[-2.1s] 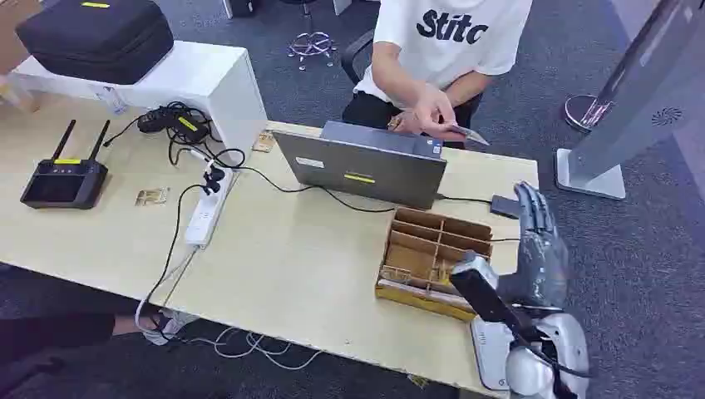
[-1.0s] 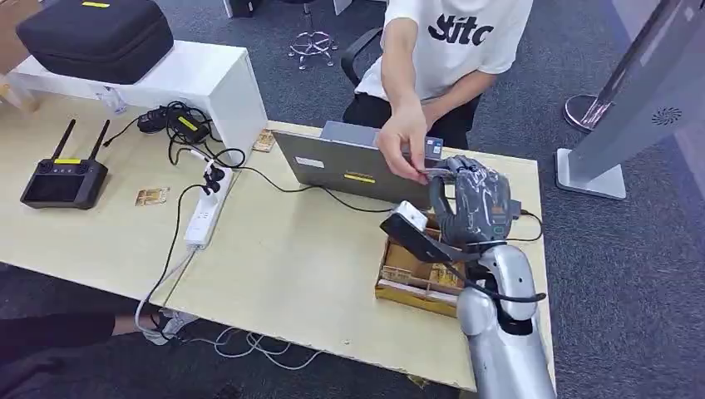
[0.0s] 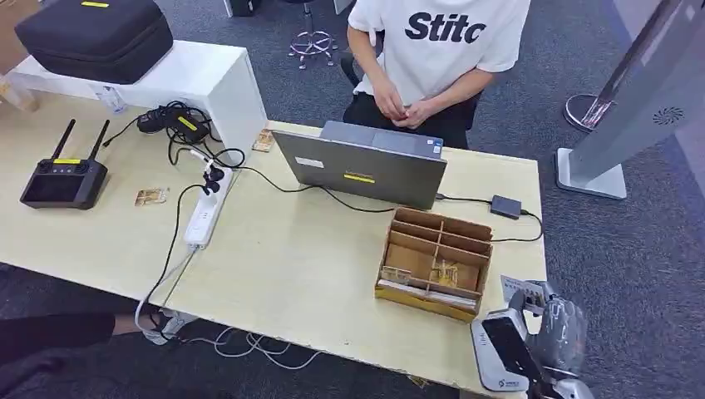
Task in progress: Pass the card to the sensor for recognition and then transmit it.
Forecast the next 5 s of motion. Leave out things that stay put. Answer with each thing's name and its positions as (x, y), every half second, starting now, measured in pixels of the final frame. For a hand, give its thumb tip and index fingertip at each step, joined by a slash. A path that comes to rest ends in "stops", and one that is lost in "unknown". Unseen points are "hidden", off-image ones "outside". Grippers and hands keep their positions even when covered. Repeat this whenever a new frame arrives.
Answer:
white ID card: (523, 293) (526, 306) (525, 318) (523, 320) (545, 290) (535, 251) (451, 159) (331, 101) (277, 129) (261, 143) (262, 143)
right robot hand: (519, 294)/(529, 284) (522, 307)/(534, 297) (522, 320)/(533, 308) (520, 322)/(533, 309) (541, 291)/(555, 283) (530, 254)/(542, 245) (453, 181)/(462, 156) (409, 223)/(427, 123) (375, 273)/(409, 183) (370, 319)/(405, 236) (372, 333)/(410, 249)
human hand on the left: (402, 109)/(401, 119) (406, 113)/(403, 124) (407, 116)/(404, 127) (407, 117)/(401, 128) (435, 91)/(427, 103) (488, 169)/(470, 185) (443, 155)/(433, 171) (333, 95)/(327, 104) (281, 123)/(272, 130) (267, 135)/(257, 141) (266, 145)/(252, 150)
human hand on the right: (397, 119)/(395, 126) (406, 119)/(401, 130) (407, 119)/(402, 131) (409, 120)/(403, 131) (405, 120)/(400, 131) (405, 124)/(405, 133) (413, 124)/(412, 132) (402, 125)/(405, 133) stops

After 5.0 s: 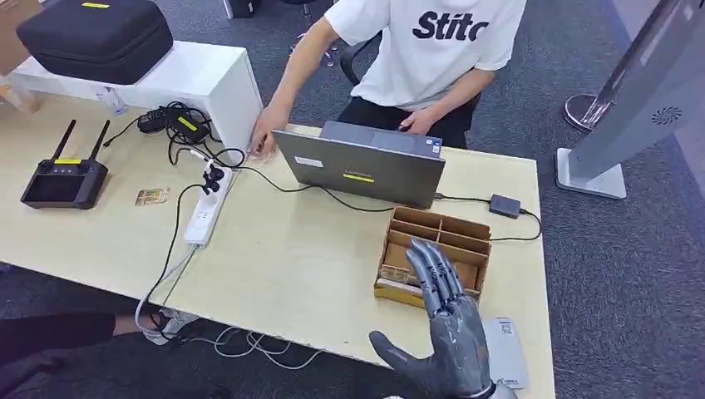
gold card: (262, 147) (432, 105) hidden hidden hidden hidden (438, 296) stops
right robot hand: (372, 334)/(410, 250) (377, 330)/(413, 248) (377, 332)/(413, 250) (377, 334)/(412, 252) (391, 337)/(413, 261) (409, 340)/(414, 271) (425, 340)/(417, 276) (434, 326)/(433, 264) (442, 316)/(445, 254) (441, 317)/(444, 263) (446, 304)/(445, 281)
human hand on the left: (266, 145)/(251, 151) (433, 106)/(426, 114) (430, 189)/(423, 201) (428, 273)/(420, 288) (401, 228)/(394, 241) (368, 150)/(361, 160) (345, 92)/(337, 98) (360, 109)/(346, 112) (372, 122)/(354, 123) stops
human hand on the right: (401, 123)/(407, 133) (424, 110)/(411, 128) (434, 124)/(431, 137) (444, 138)/(451, 147) (438, 133)/(443, 141) (428, 123)/(428, 132) (418, 114)/(414, 124) (410, 109)/(407, 121) (404, 106)/(401, 118) stops

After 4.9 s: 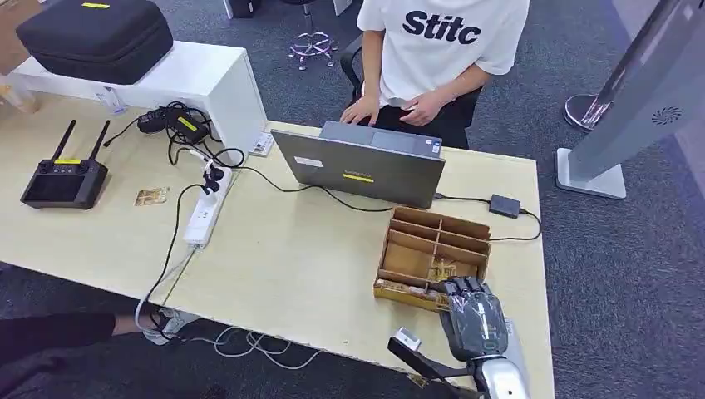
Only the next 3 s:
gold card: (438, 296) (449, 273) (449, 226) (412, 180) (393, 130) (341, 133) (281, 149)
cardboard organizer box: (434, 263) (438, 257) (439, 247) stops
right robot hand: (443, 309)/(442, 284) (457, 287)/(457, 269) (453, 236)/(454, 218) (409, 188)/(417, 169) (399, 138)/(397, 122) (512, 196)/(526, 173) (655, 281)/(692, 248)
human hand on the left: (372, 122)/(354, 123) (372, 122)/(354, 123) (367, 91)/(356, 104) (414, 153)/(385, 170) (387, 118)/(378, 131) (341, 121)/(333, 128) (293, 136)/(280, 136)
human hand on the right: (403, 107)/(400, 119) (403, 108)/(400, 120) (403, 109)/(401, 122) (416, 111)/(414, 128) (418, 107)/(416, 121) (414, 111)/(411, 124) (408, 118)/(405, 131)

